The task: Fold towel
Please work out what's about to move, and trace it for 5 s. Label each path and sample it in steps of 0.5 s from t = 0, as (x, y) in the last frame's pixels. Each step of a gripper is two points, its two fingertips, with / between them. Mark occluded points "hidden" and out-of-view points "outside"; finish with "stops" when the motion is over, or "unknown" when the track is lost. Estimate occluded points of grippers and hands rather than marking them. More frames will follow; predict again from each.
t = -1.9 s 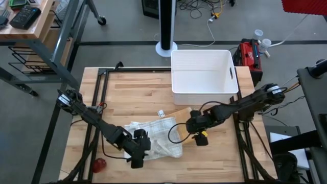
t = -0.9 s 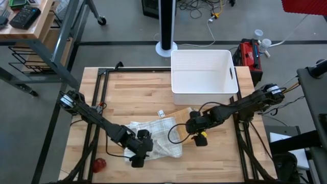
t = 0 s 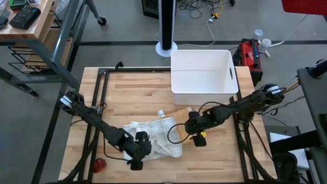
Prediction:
robot's left gripper: (149, 154)/(149, 154) (135, 156)/(135, 156) (124, 164)/(124, 164) (120, 168)/(120, 169) (130, 148)/(130, 149) (133, 140)/(138, 145) (129, 138)/(130, 139) (117, 140)/(118, 140) (120, 136)/(121, 136) (124, 130)/(125, 130) (125, 130)/(126, 130)
robot's right gripper: (190, 139)/(188, 129) (188, 139)/(186, 130) (188, 141)/(186, 132) (189, 144)/(187, 135) (184, 139)/(182, 129) (184, 140)/(181, 130) (184, 139)/(181, 130) (183, 139)/(181, 129) (176, 127)/(177, 120) (173, 128)/(175, 121) (171, 125)/(171, 125)

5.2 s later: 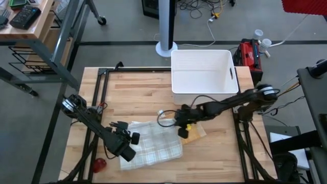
white plaid towel: (151, 143) (159, 140) (163, 139) (162, 139) (162, 139) (160, 140) (159, 139) stops
robot's left gripper: (125, 130)/(126, 131) (131, 135)/(132, 136) (128, 148)/(131, 149) (129, 155)/(135, 156) (136, 154)/(140, 154) (135, 149)/(135, 149) (135, 140)/(135, 140) (134, 140)/(134, 140) (136, 146)/(137, 146) (137, 143)/(138, 143) (146, 139)/(146, 139)
robot's right gripper: (175, 125)/(175, 124) (190, 128)/(190, 128) (191, 126)/(191, 121) (189, 128)/(189, 121) (188, 129)/(188, 121) (186, 129)/(185, 121) (182, 126)/(181, 119) (176, 129)/(175, 121) (166, 129)/(164, 122) (157, 127)/(155, 120) (155, 126)/(151, 120)

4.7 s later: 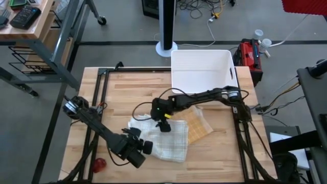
robot's left gripper: (142, 141)/(142, 141) (147, 138)/(147, 138) (149, 143)/(149, 143) (150, 146)/(151, 146) (152, 147)/(152, 147) (149, 151)/(149, 151) (151, 152)/(151, 152) (155, 152)/(155, 152) (153, 153)/(153, 153) (139, 151)/(139, 151) (129, 146)/(129, 146)
robot's right gripper: (155, 126)/(154, 119) (151, 125)/(147, 120) (149, 122)/(145, 116) (147, 126)/(144, 120) (149, 131)/(146, 129) (149, 126)/(149, 126) (147, 125)/(144, 121) (150, 132)/(145, 128) (153, 130)/(153, 130) (152, 120)/(152, 120) (153, 118)/(153, 118)

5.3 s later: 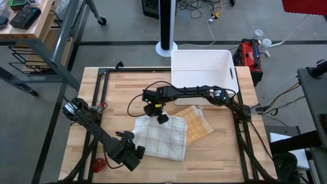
white plaid towel: (158, 137) (157, 137) (156, 137) (155, 136) (149, 138) (142, 140) (141, 141) (144, 142) stops
robot's left gripper: (130, 146)/(131, 147) (128, 145)/(131, 145) (115, 148)/(123, 151) (138, 142)/(144, 144) (147, 141)/(151, 144) (134, 135)/(137, 138) (150, 138)/(152, 140) (157, 147)/(159, 149) (159, 147)/(161, 149) (161, 147)/(162, 149) (154, 150)/(156, 152)
robot's right gripper: (152, 115)/(152, 115) (153, 116)/(152, 114) (153, 111)/(152, 106) (172, 127)/(170, 125) (187, 124)/(185, 122) (189, 127)/(189, 127) (182, 126)/(182, 126) (182, 142)/(182, 142) (176, 150)/(173, 147) (172, 152)/(167, 147) (169, 148)/(169, 148)

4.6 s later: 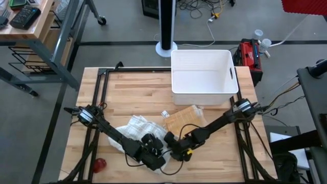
white plaid towel: (145, 143) (145, 143) (146, 144) (147, 145) (148, 146) (145, 140) (142, 130) (142, 128) (141, 125) (143, 127) (150, 139)
robot's left gripper: (161, 147)/(162, 149) (149, 149)/(151, 152) (143, 148)/(145, 150) (152, 148)/(153, 150) (147, 150)/(148, 151) (144, 150)/(145, 152) (146, 145)/(147, 147) (133, 135)/(135, 136) (130, 130)/(132, 132) (126, 126)/(128, 128) (136, 130)/(138, 132)
robot's right gripper: (171, 152)/(167, 148) (170, 148)/(170, 148) (179, 148)/(179, 147) (168, 147)/(168, 146) (157, 142)/(157, 142) (150, 131)/(150, 131) (144, 123)/(144, 123) (150, 125)/(150, 125) (147, 120)/(147, 119) (157, 131)/(157, 131) (167, 150)/(167, 150)

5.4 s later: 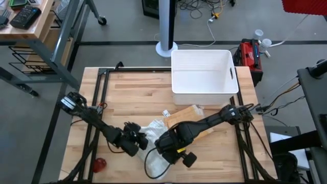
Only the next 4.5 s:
white plaid towel: (155, 148) (161, 150) (163, 150) (161, 149) (158, 148) (152, 144) (149, 140) (147, 138) stops
robot's left gripper: (144, 134)/(145, 135) (157, 144)/(157, 144) (158, 144)/(158, 144) (153, 141)/(154, 142) (148, 141)/(149, 142) (147, 144)/(147, 144) (146, 141)/(147, 141) (136, 140)/(137, 141) (151, 141)/(152, 142) (148, 148)/(149, 148)
robot's right gripper: (175, 156)/(175, 156) (173, 150)/(173, 150) (169, 146)/(169, 146) (165, 144)/(165, 144) (156, 139)/(156, 139) (149, 131)/(149, 131) (151, 126)/(148, 120) (165, 132)/(163, 129) (167, 137)/(166, 133) (161, 140)/(160, 136)

